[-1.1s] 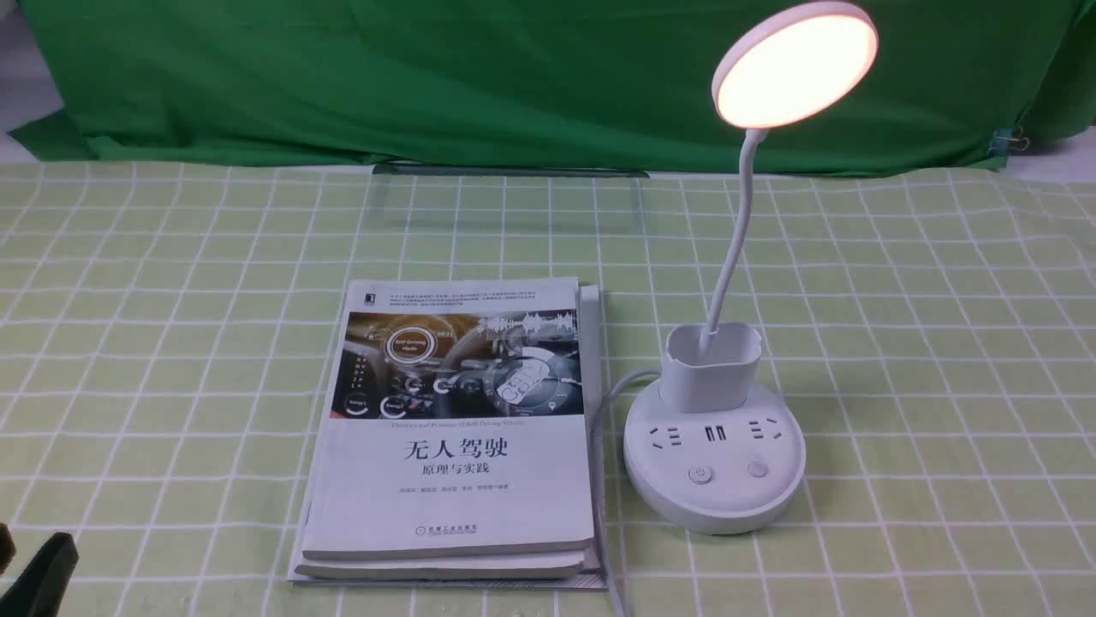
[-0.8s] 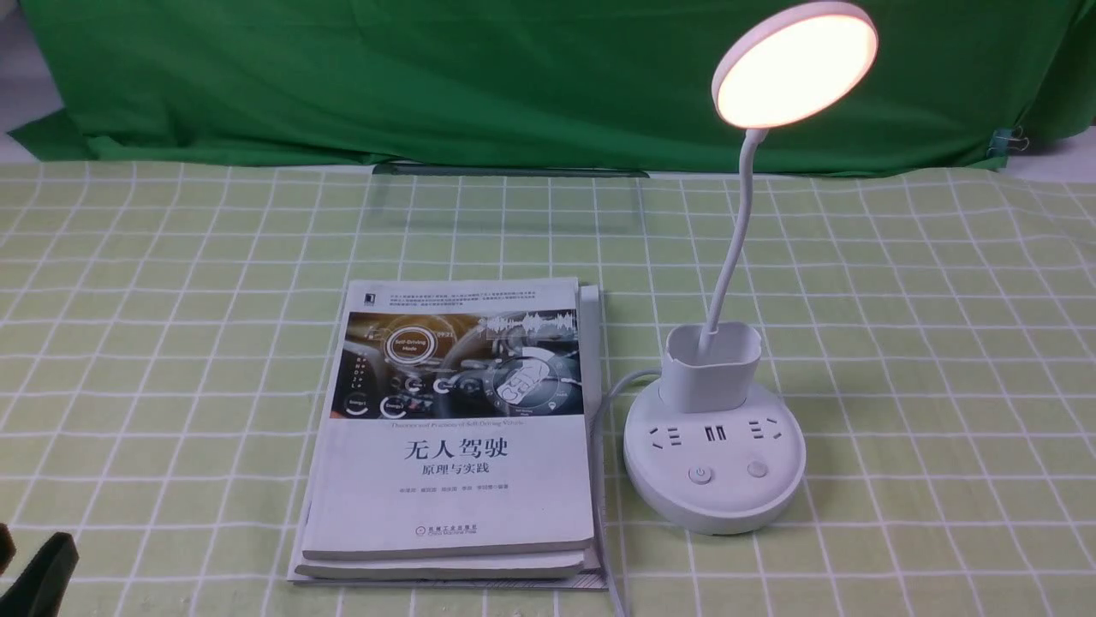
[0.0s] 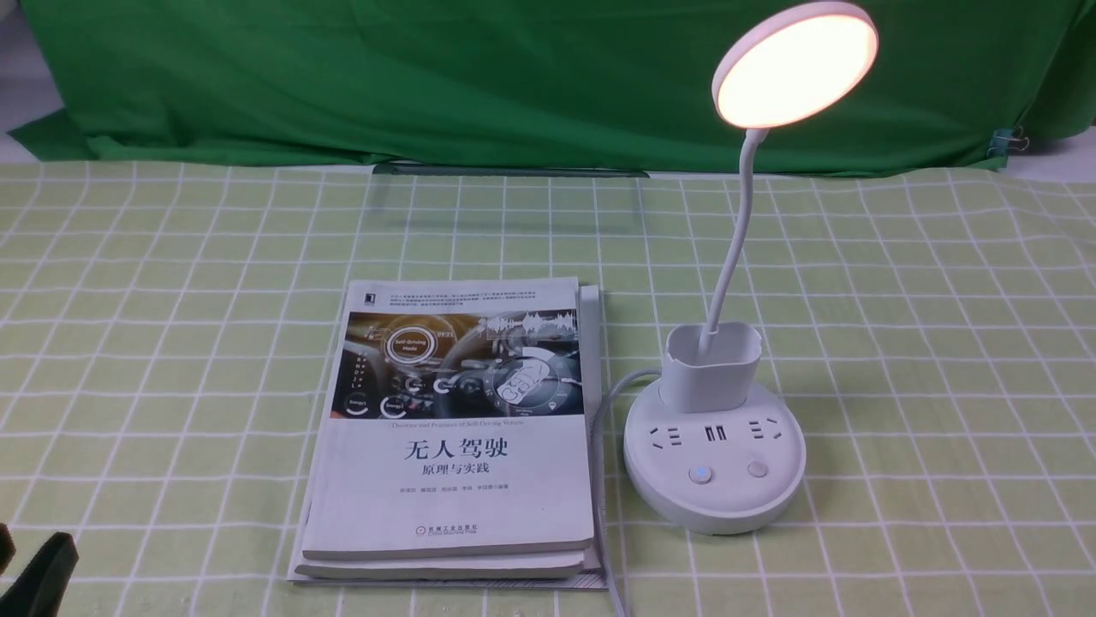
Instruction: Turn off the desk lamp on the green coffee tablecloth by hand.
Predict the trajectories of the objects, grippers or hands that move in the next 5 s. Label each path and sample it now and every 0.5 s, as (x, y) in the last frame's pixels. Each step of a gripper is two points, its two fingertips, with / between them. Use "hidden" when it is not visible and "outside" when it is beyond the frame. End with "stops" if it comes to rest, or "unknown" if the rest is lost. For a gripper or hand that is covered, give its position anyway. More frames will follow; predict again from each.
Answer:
robot's right gripper: outside outside outside (1000, 412)/(1007, 411) (761, 402)/(766, 400) (737, 414)/(741, 413) (743, 377)/(748, 375) (731, 425)/(735, 424) (735, 402)/(740, 401) stops

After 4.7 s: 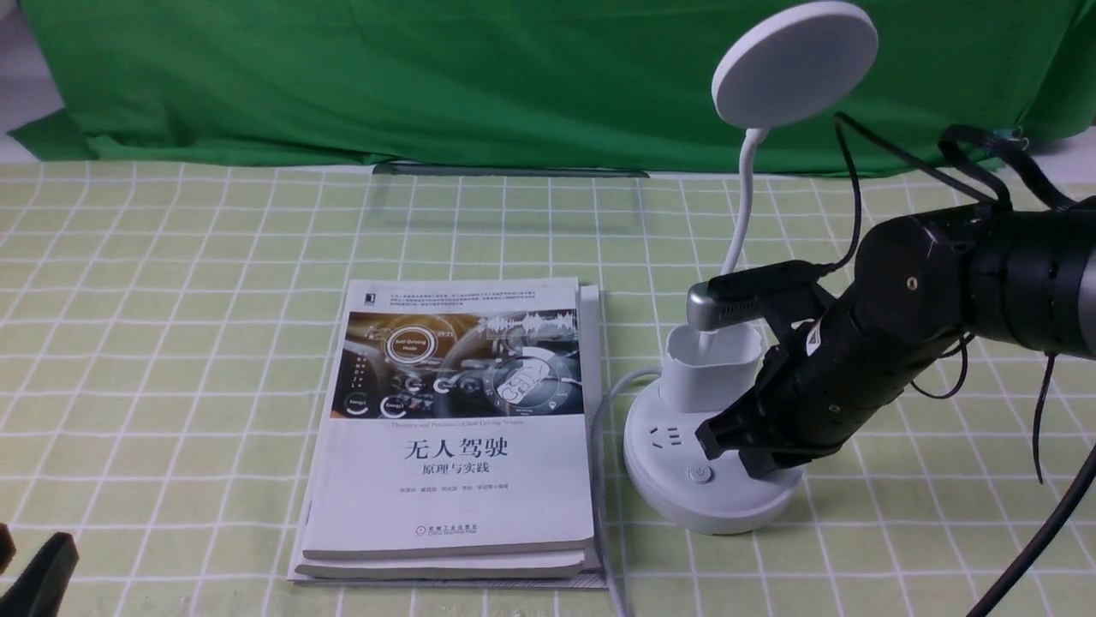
robot's right gripper: (732, 426)/(737, 424) (776, 366)/(781, 364) (946, 406)/(954, 403) (1067, 394)/(1074, 392) outside outside outside outside stops

